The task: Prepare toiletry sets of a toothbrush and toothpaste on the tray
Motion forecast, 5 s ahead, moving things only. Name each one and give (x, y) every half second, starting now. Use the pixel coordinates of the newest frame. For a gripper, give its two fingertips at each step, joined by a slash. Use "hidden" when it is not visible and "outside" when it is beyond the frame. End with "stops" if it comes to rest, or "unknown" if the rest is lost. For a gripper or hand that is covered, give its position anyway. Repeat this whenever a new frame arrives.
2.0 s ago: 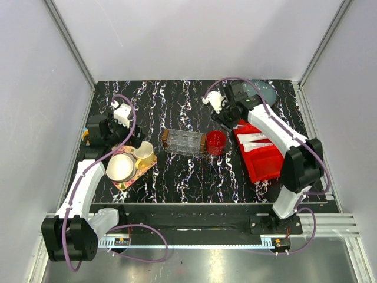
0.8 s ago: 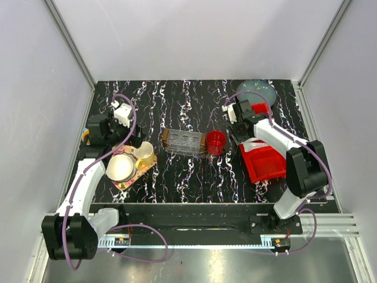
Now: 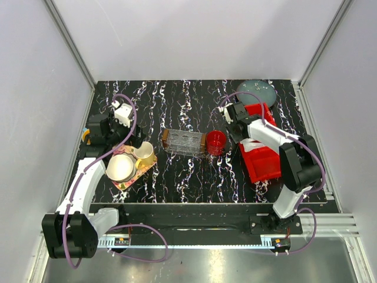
white toothpaste tube with dark cap: (253, 137) (253, 137) (254, 137) (254, 137) (251, 132) (252, 130) (256, 130) (257, 130) (259, 130) (259, 129) (255, 113)
robot's left gripper: (128, 127)/(145, 135) (128, 128)/(146, 136) (128, 128)/(146, 136) (128, 128)/(146, 136) (128, 128)/(146, 136) (129, 128)/(146, 136) (129, 128)/(146, 136) (129, 128)/(146, 136) (129, 128)/(146, 137) (131, 124)/(148, 133) (152, 108)/(165, 122)
robot's right gripper: (238, 139)/(245, 135) (238, 139)/(244, 135) (240, 137)/(242, 135) (241, 135)/(241, 135) (244, 128)/(244, 128) (252, 120)/(252, 120) (259, 120)/(259, 120) (257, 126)/(261, 124) (258, 126)/(259, 126) (258, 126)/(259, 125) (256, 109)/(256, 109)

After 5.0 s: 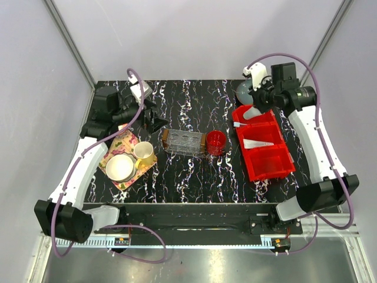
white toothpaste tube with dark cap: (254, 112) (237, 115) (229, 120) (228, 119) (228, 119) (227, 122) (217, 104) (209, 85) (203, 72) (204, 74) (204, 75)
robot's left gripper: (157, 106)/(169, 121) (191, 96)/(198, 117) (211, 104)/(214, 126) (218, 115)/(218, 135) (218, 127)/(218, 133) (216, 133)/(216, 139) (210, 118)/(212, 124) (206, 103)/(209, 107) (205, 94)/(208, 97) (206, 95)/(209, 98) (206, 97)/(209, 100)
robot's right gripper: (255, 105)/(255, 105) (241, 107)/(241, 106) (232, 112)/(232, 112) (232, 111)/(232, 111) (231, 110)/(231, 110) (228, 110)/(232, 102) (231, 96)/(241, 84) (218, 89)/(227, 78) (204, 88)/(210, 78) (198, 89)/(203, 82) (198, 88)/(200, 83)

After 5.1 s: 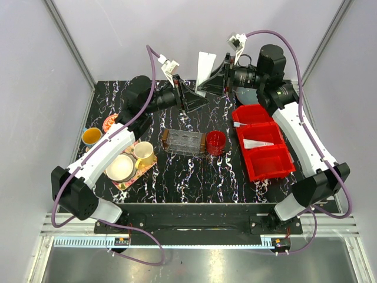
white toothpaste tube with dark cap: (204, 75) (204, 77) (204, 89) (199, 110) (197, 117) (196, 119) (196, 120) (193, 120) (185, 120) (176, 121) (173, 122)
robot's left gripper: (207, 97)/(209, 100) (207, 98)/(209, 101) (187, 89)/(195, 101) (187, 82)/(193, 100) (190, 93)/(192, 109) (193, 99)/(193, 109) (196, 108)/(196, 109) (195, 109)/(195, 109) (182, 111)/(182, 111) (176, 111)/(176, 111) (174, 116)/(174, 116)
robot's right gripper: (197, 88)/(200, 83) (198, 87)/(198, 86) (201, 96)/(202, 94) (198, 116)/(198, 114) (195, 124)/(196, 121) (194, 125)/(194, 123) (194, 126)/(195, 123) (194, 127)/(197, 117) (202, 118)/(207, 108) (221, 112)/(229, 104) (225, 114)/(233, 108)

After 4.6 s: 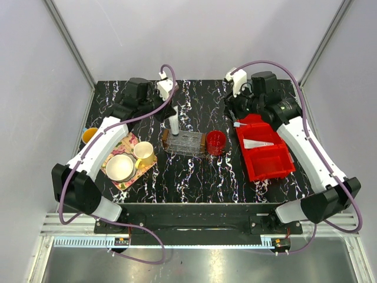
white toothpaste tube with dark cap: (174, 121) (173, 123) (173, 124) (173, 124) (173, 124) (173, 125) (173, 127) (173, 128) stops
robot's left gripper: (175, 112)/(176, 112) (174, 116)/(174, 116) (174, 115)/(174, 115) (173, 118)/(173, 118) (173, 116)/(173, 117) (173, 117)/(173, 117) (173, 120)/(173, 120) (174, 120)/(174, 120) stops

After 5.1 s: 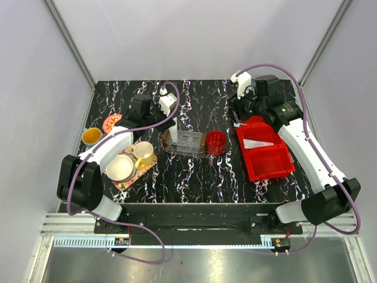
robot's left gripper: (174, 122)/(175, 123) (172, 121)/(176, 126) (169, 117)/(178, 126) (166, 107)/(177, 119) (161, 108)/(173, 121) (160, 111)/(171, 124) stops
robot's right gripper: (227, 115)/(235, 109) (227, 116)/(235, 110) (231, 118)/(239, 112) (240, 125)/(249, 119) (250, 137)/(259, 131) (254, 142)/(261, 135) (256, 142)/(260, 133) (254, 147)/(259, 135) (252, 148)/(257, 136) (252, 147)/(256, 138) (254, 143)/(255, 140)

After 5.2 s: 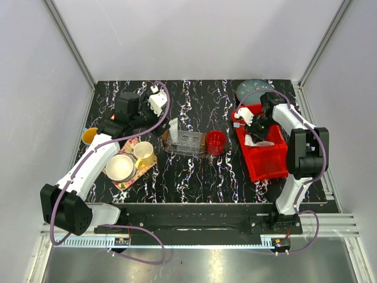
white toothpaste tube with red cap: (259, 142) (257, 132) (247, 118) (229, 106) (222, 97) (215, 96) (214, 96) (215, 97) (213, 95) (209, 93) (209, 92)
robot's left gripper: (159, 113)/(170, 126) (159, 111)/(171, 124) (173, 100)/(184, 111) (193, 103)/(202, 114) (203, 102)/(212, 115) (207, 103)/(214, 113) (211, 106)/(214, 111) (211, 107)/(214, 112) (209, 106)/(212, 110) (210, 106)/(213, 110) (212, 105)/(214, 109)
robot's right gripper: (254, 142)/(256, 140) (257, 132)/(257, 130) (248, 116)/(249, 114) (232, 101)/(233, 100) (224, 94)/(225, 93) (219, 94)/(219, 94) (218, 95)/(219, 94) (218, 98)/(224, 92) (217, 104)/(227, 90) (210, 101)/(217, 90) (207, 100)/(211, 92)

